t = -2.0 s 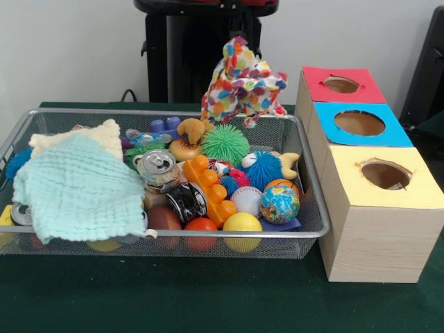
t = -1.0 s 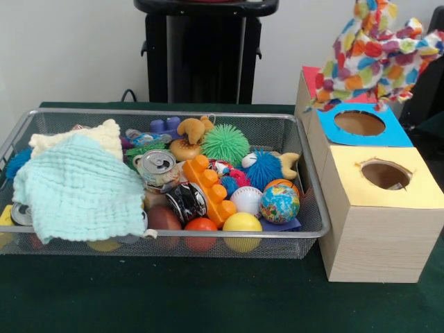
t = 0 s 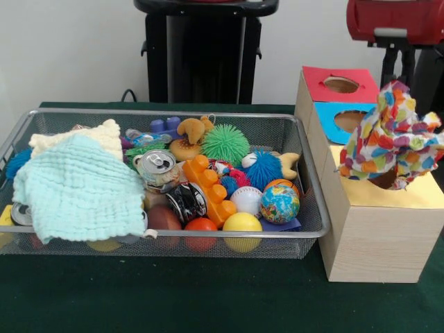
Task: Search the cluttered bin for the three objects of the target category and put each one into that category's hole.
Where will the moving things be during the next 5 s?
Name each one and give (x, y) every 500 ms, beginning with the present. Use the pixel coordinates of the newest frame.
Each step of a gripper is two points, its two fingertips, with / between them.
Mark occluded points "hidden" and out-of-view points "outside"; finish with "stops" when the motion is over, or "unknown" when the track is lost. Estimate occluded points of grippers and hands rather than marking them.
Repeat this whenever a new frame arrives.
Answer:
polka-dot crumpled tissue paper: (394, 141) (405, 159) (404, 173) (397, 172) (393, 155) (390, 141) (390, 129) (389, 127) (395, 145) (407, 160) (410, 162)
gripper: (385, 105)/(385, 105) (409, 126)/(409, 126) (402, 140)/(402, 140) (390, 138)/(390, 138) (378, 120)/(378, 120) (363, 113)/(363, 113) (358, 115)/(358, 115) (360, 115)/(360, 115) (367, 126)/(367, 126) (385, 137)/(385, 137) (392, 137)/(392, 137)

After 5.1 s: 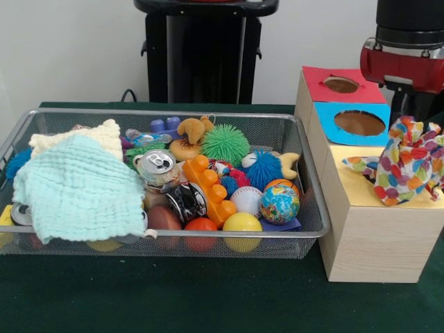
polka-dot crumpled tissue paper: (410, 162) (405, 158) (400, 151) (396, 145) (392, 142) (395, 148) (403, 160) (412, 177) (412, 181) (406, 157) (407, 131)
gripper: (393, 137)/(393, 137) (386, 134)/(386, 134) (382, 124)/(382, 124) (378, 118)/(378, 118) (364, 120)/(364, 120) (365, 130)/(365, 130) (373, 150)/(373, 150) (394, 164)/(394, 164) (395, 168)/(395, 168) (384, 149)/(384, 149) (381, 108)/(381, 108)

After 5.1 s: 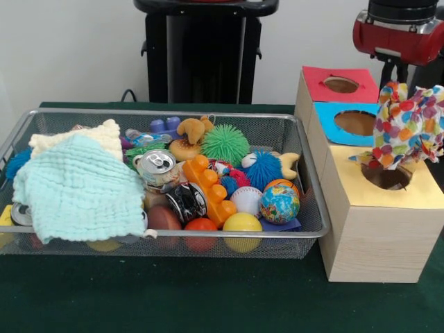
polka-dot crumpled tissue paper: (408, 126) (405, 125) (396, 131) (380, 148) (386, 154) (395, 157) (396, 155) stops
gripper: (382, 105)/(382, 105) (380, 105)/(380, 105) (364, 119)/(364, 119) (342, 142)/(342, 142) (353, 150)/(339, 144) (355, 153)/(329, 143) (357, 148)/(331, 138) (352, 99)/(325, 91) (352, 90)/(324, 82) (345, 81)/(345, 81) (378, 73)/(378, 73)

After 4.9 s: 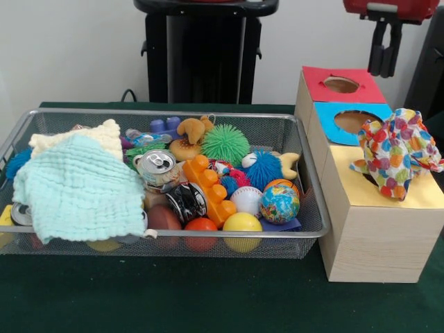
gripper: (370, 74)/(370, 74) (392, 82)/(392, 82) (373, 110)/(373, 110) (362, 123)/(362, 123) (371, 116)/(371, 116) (376, 113)/(376, 113) (373, 114)/(373, 114) (373, 114)/(373, 114) (378, 108)/(378, 108) (381, 102)/(381, 102) (367, 79)/(367, 79)

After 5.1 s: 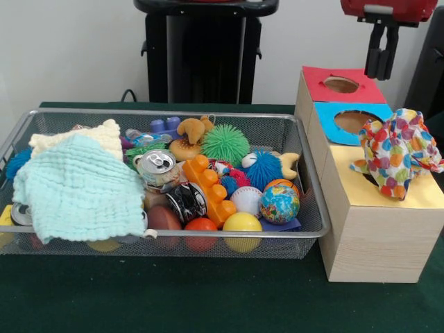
polka-dot crumpled tissue paper: (399, 153) (399, 153) (397, 154) (393, 159) (392, 162) (395, 165) (397, 168) (396, 169) (395, 172) (397, 172) (397, 168)
gripper: (367, 76)/(367, 76) (383, 91)/(383, 91) (388, 108)/(388, 108) (368, 121)/(368, 121) (372, 131)/(372, 131) (382, 139)/(382, 139) (392, 148)/(392, 148) (389, 149)/(389, 149) (385, 153)/(385, 153) (384, 168)/(384, 168) (382, 182)/(382, 182)

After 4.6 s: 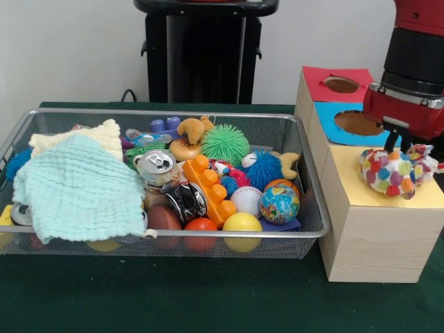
gripper: (383, 172)/(383, 172) (381, 184)/(381, 184) (379, 188)/(379, 188) (374, 187)/(374, 187) (372, 197)/(372, 197) (374, 197)/(374, 197) (380, 178)/(380, 178) (391, 154)/(391, 154) (396, 141)/(396, 141) (387, 113)/(387, 113) (382, 99)/(382, 99)

